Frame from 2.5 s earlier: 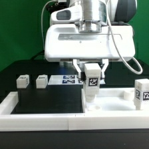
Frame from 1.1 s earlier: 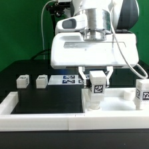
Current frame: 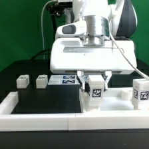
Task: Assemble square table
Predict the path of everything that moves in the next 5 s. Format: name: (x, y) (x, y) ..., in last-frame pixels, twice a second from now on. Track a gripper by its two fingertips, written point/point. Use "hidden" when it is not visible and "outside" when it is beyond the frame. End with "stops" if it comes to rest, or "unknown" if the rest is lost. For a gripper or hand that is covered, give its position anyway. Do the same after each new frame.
gripper: (88, 92)/(100, 92) (83, 92)/(105, 92) (80, 92)/(108, 92) (78, 83)/(107, 83) (83, 87)/(111, 85) (81, 88)/(110, 85) (84, 88)/(102, 86) (87, 88)/(100, 86) (86, 87)/(99, 87) (87, 86)/(96, 88) (86, 86)/(98, 89)

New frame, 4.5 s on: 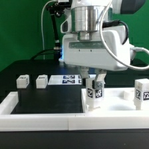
gripper: (87, 86)/(96, 88) (86, 86)/(98, 89) (83, 86)/(108, 88) (84, 87)/(113, 87) (83, 88)/(110, 87) (90, 88)/(102, 87) (89, 88)/(102, 88) (88, 87)/(100, 88) (91, 87)/(98, 89) (87, 86)/(101, 90) (83, 87)/(108, 90)

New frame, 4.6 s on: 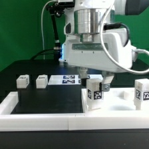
white square tabletop: (115, 102) (115, 102) (115, 102) (114, 101) (113, 101) (112, 101) (113, 101) (115, 102) stops
gripper: (87, 86)/(102, 90) (82, 87)/(108, 89) (82, 87)/(110, 88) (79, 88)/(107, 87) (87, 88)/(99, 87) (87, 87)/(99, 88) (89, 87)/(98, 89) (91, 87)/(96, 90) (87, 86)/(103, 91) (83, 86)/(109, 89) (82, 88)/(110, 88)

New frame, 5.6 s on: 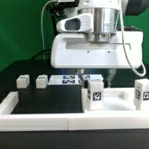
gripper: (85, 88)/(105, 88) (89, 88)/(102, 88) (87, 88)/(99, 89) (90, 88)/(98, 90) (90, 87)/(101, 91) (86, 86)/(108, 91) (84, 87)/(113, 89) (83, 87)/(111, 88) (84, 88)/(105, 88) (88, 87)/(101, 88) (88, 87)/(100, 88)

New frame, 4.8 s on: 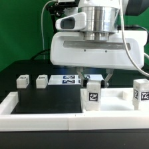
gripper: (88, 87)/(101, 88) (89, 87)/(100, 89) (93, 86)/(98, 89) (95, 86)/(97, 89) (89, 85)/(105, 90) (86, 86)/(112, 90) (82, 87)/(111, 89) (84, 88)/(107, 89) (89, 88)/(102, 88) (87, 87)/(99, 89) (83, 87)/(103, 90)

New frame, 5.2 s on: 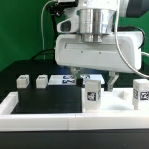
gripper: (81, 86)/(106, 91) (86, 81)/(109, 84) (100, 65)/(118, 67) (100, 66)/(118, 68) (104, 69)/(114, 74) (103, 73)/(112, 79) (103, 77)/(108, 85) (105, 85)/(110, 94) (106, 89)/(110, 95) (107, 92)/(107, 92) (104, 91)/(105, 92)

